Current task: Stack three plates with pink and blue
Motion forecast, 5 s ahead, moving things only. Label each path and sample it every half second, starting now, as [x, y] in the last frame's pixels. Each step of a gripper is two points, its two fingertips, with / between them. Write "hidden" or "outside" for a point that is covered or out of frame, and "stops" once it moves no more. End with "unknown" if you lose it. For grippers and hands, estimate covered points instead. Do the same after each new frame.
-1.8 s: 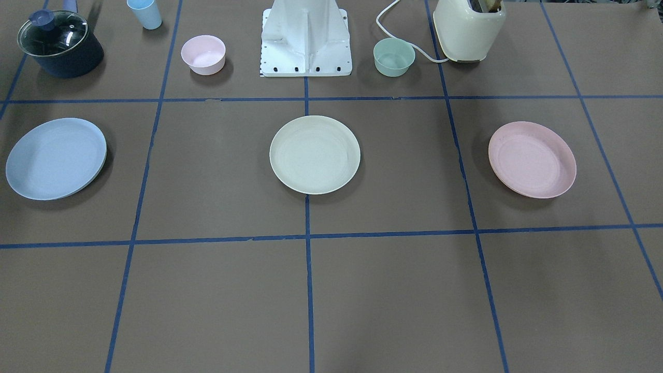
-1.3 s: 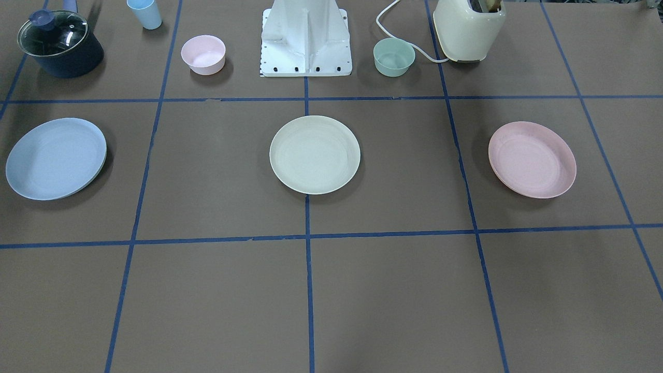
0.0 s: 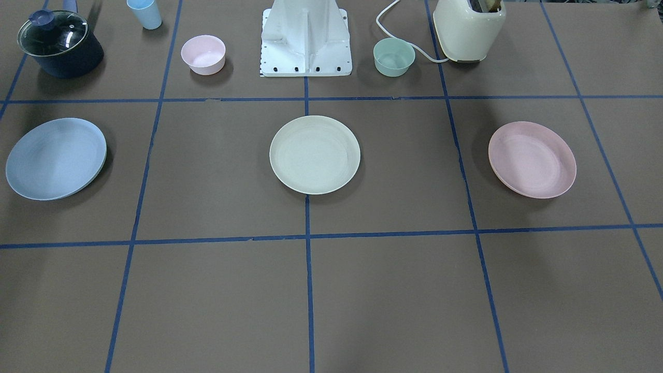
pink plate: [532, 160] [532, 160] [532, 160] [532, 160] [530, 159] [516, 156] [476, 156] [405, 157] [335, 155] [315, 151] [315, 152]
robot's left gripper: outside [657, 168]/[619, 158] [619, 171]/[584, 163] [587, 173]/[563, 167] [574, 171]/[558, 167] [560, 168]/[557, 167] [530, 166]/[528, 165] [447, 165]/[445, 165] [376, 165]/[374, 165] [359, 158]/[358, 157] [383, 166]/[364, 159]

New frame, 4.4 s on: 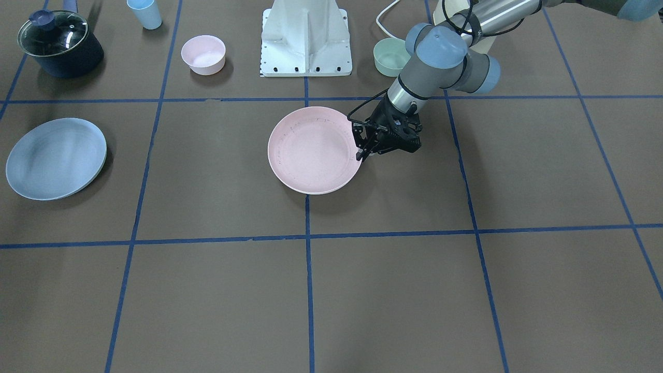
blue plate: [56, 159] [56, 159] [56, 159] [56, 159] [56, 159] [56, 159] [90, 164] [127, 171] [164, 177] [216, 165] [270, 150]
robot's left gripper: [361, 159]/[360, 159] [368, 161]/[358, 158] [459, 179]/[426, 164] [577, 183]/[538, 163] [590, 181]/[551, 160] [590, 181]/[551, 160] [591, 181]/[551, 160] [601, 182]/[559, 161] outside/[619, 165] outside outside
robot's right gripper: outside outside [9, 170]/outside [21, 150]/outside [30, 152]/outside [27, 156]/[8, 160] [22, 161]/[17, 163] [46, 177]/[44, 178] [105, 190]/[103, 190] [198, 162]/[197, 162] [255, 143]/[254, 144]

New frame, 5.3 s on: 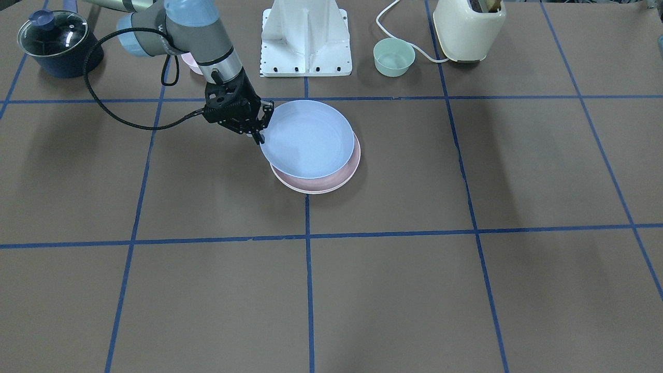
robot's right gripper: [264, 143]/[261, 144] [277, 145]/[251, 150] [211, 174]/[168, 181] [63, 191]/[9, 205] outside outside outside stops

